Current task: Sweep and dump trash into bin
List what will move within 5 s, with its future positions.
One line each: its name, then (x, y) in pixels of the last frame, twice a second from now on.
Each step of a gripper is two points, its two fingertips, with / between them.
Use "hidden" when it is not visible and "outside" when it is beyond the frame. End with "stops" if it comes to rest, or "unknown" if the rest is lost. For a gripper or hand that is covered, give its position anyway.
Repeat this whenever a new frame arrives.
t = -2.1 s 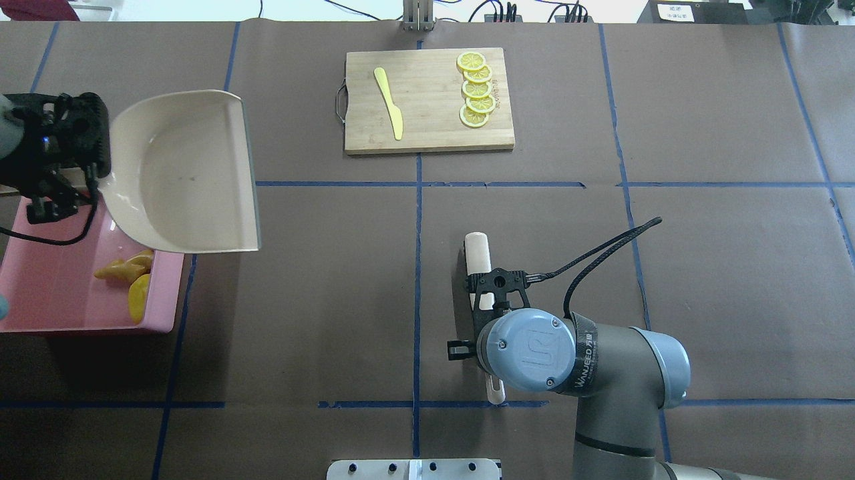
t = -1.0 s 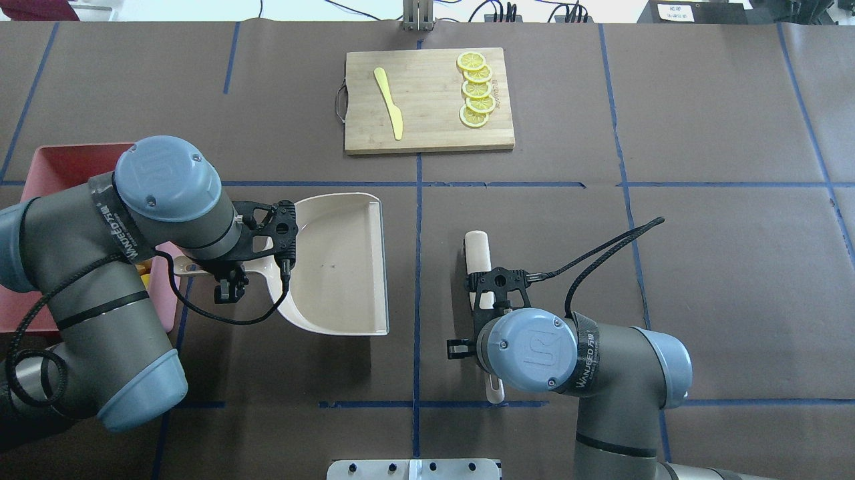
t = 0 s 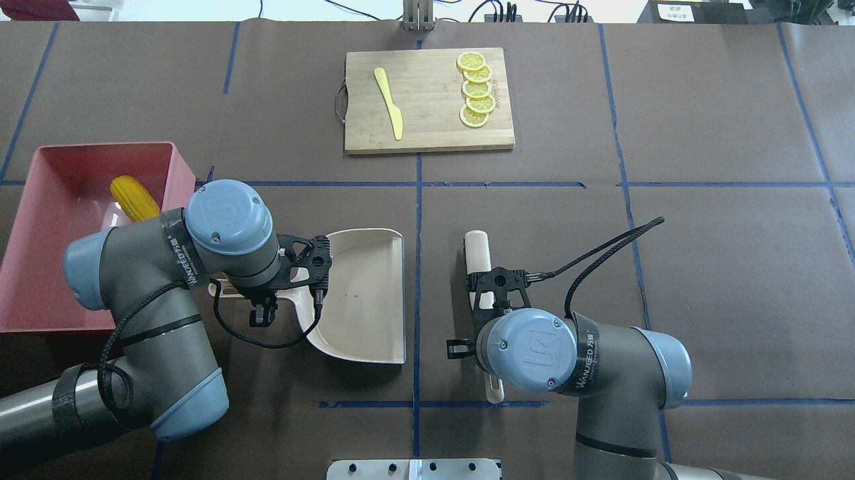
white hand brush with black bristles: (482, 315) (482, 315) (482, 316) (481, 317) (481, 317) (482, 315) (491, 294) (505, 265) (597, 245) (689, 224) (780, 204)
robot's left gripper: (273, 291)/(272, 307) (279, 296)/(277, 312) (284, 296)/(282, 314) (290, 276)/(285, 320) (280, 247)/(276, 300) (224, 198)/(230, 253) (91, 138)/(119, 185) outside outside outside outside
robot's right gripper: (477, 347)/(491, 346) (477, 347)/(491, 346) (477, 347)/(491, 346) (476, 349)/(490, 348) (476, 349)/(490, 348) (477, 349)/(492, 348) (481, 335)/(495, 334) (501, 298)/(515, 297) (548, 257)/(562, 255) (644, 225)/(658, 222) (779, 243)/(793, 240)

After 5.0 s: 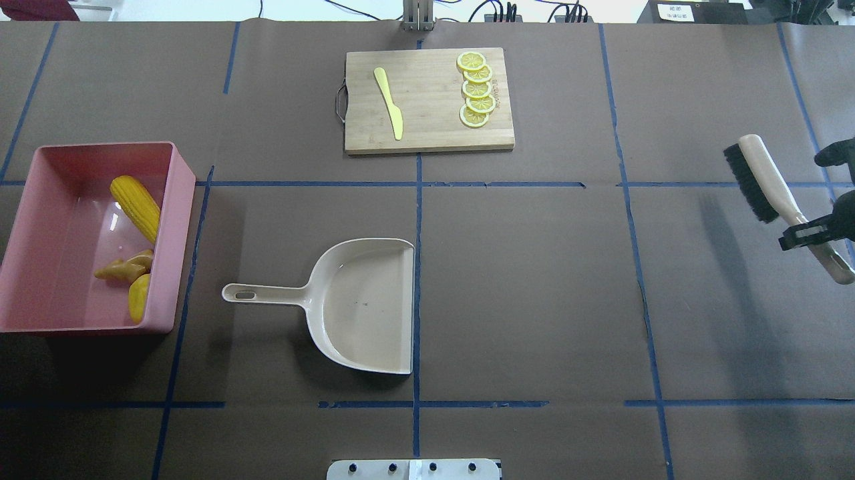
white hand brush with black bristles: (785, 203) (833, 231) (841, 247) (833, 258) (823, 266) (818, 270) stops
robot's right gripper: (785, 245)/(798, 242) (829, 272)/(842, 271) (842, 289)/outside (831, 301)/(844, 300) (827, 309)/(841, 308) (826, 312)/(844, 311) (816, 303)/outside outside outside outside outside

